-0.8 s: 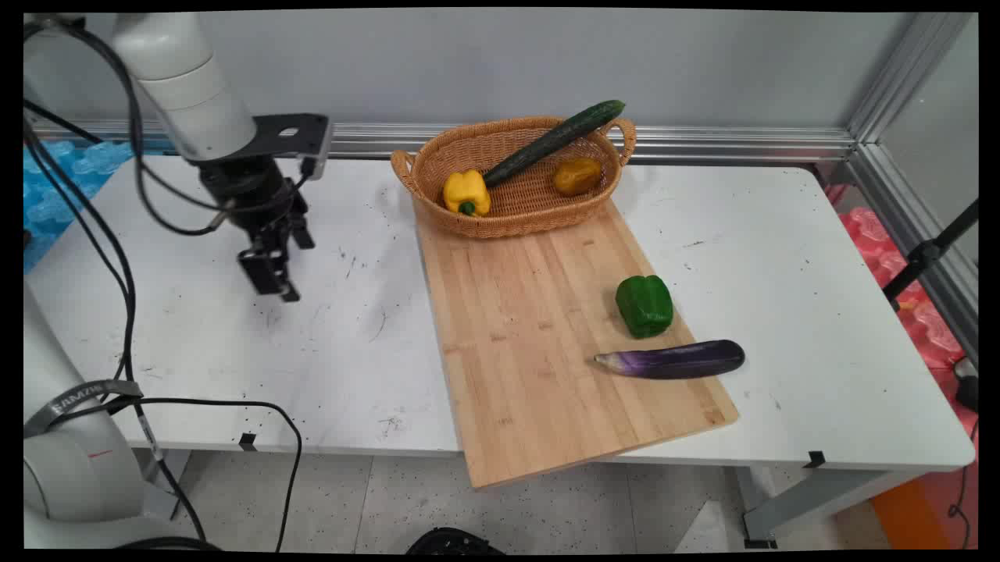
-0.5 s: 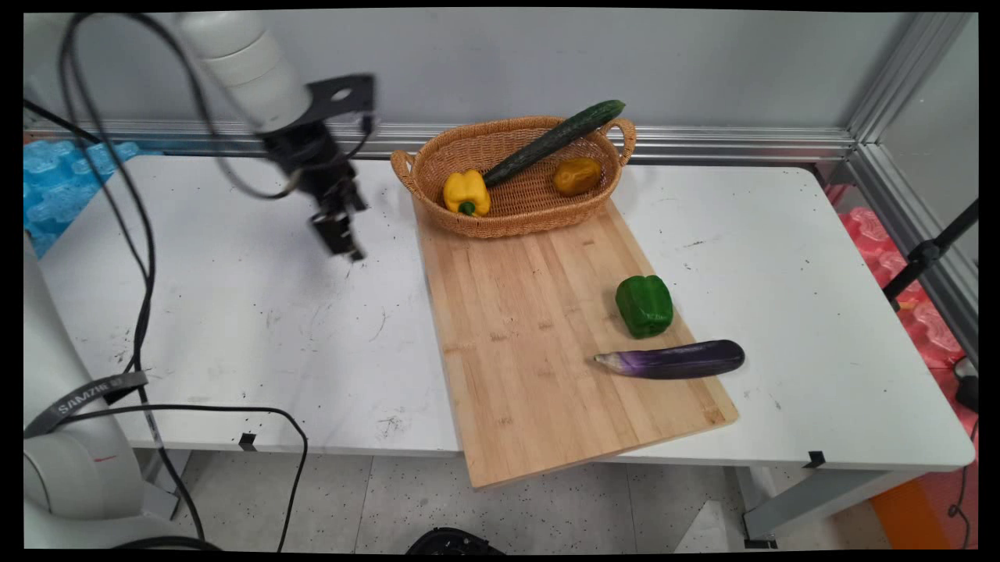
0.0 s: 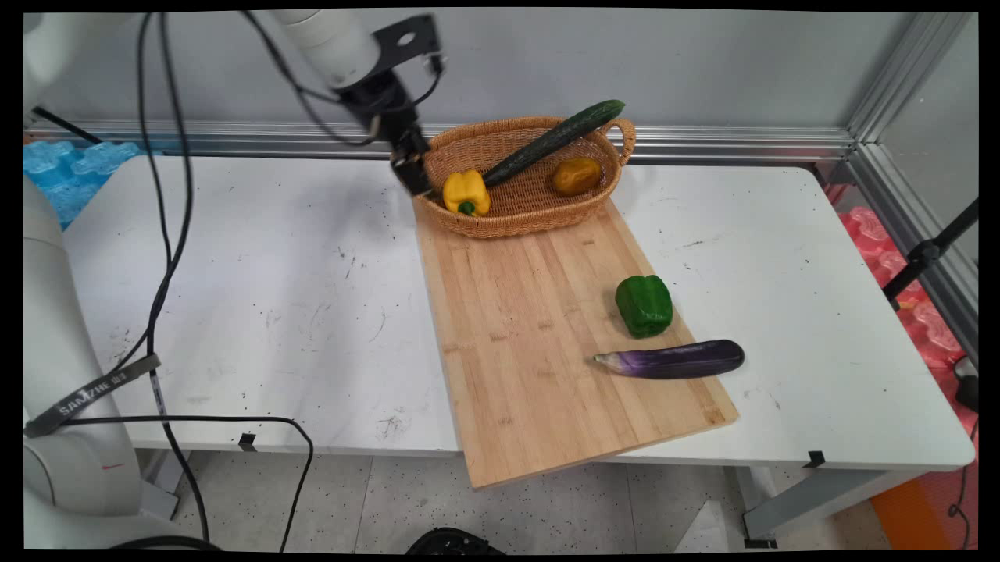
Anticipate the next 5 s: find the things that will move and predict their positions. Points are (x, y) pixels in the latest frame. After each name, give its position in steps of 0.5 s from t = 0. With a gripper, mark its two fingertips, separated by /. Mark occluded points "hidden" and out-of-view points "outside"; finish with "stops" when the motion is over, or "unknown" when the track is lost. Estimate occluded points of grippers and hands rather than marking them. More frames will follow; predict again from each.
long dark green cucumber: (555, 140) (555, 140) (555, 140) (555, 140) (555, 140) (558, 138) (564, 132) (586, 108) (615, 114) (634, 153) (612, 204)
robot gripper: (431, 195)/(427, 153) (486, 160)/(475, 128) (505, 160)/(493, 133) (523, 163)/(509, 140) (538, 165)/(524, 146) (540, 157)/(530, 144) (546, 147)/(538, 138) (571, 120)/(564, 111) (598, 129)/(592, 117) (614, 169)/(608, 156) (593, 216)/(588, 205)

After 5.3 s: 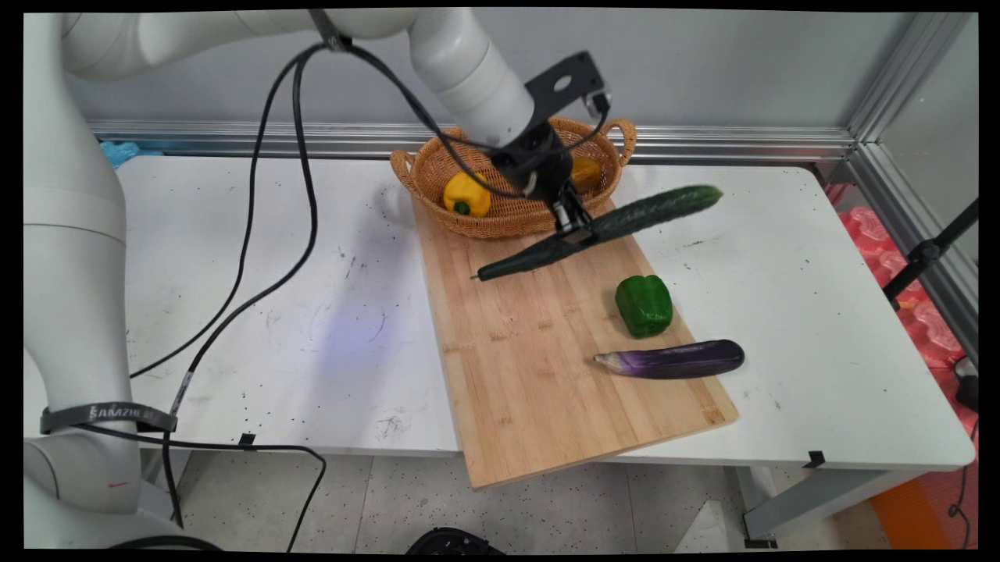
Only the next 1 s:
long dark green cucumber: (600, 231) (583, 249) (574, 260)
robot gripper: (581, 242)/(577, 231) (563, 260)/(559, 249) (555, 272)/(553, 254)

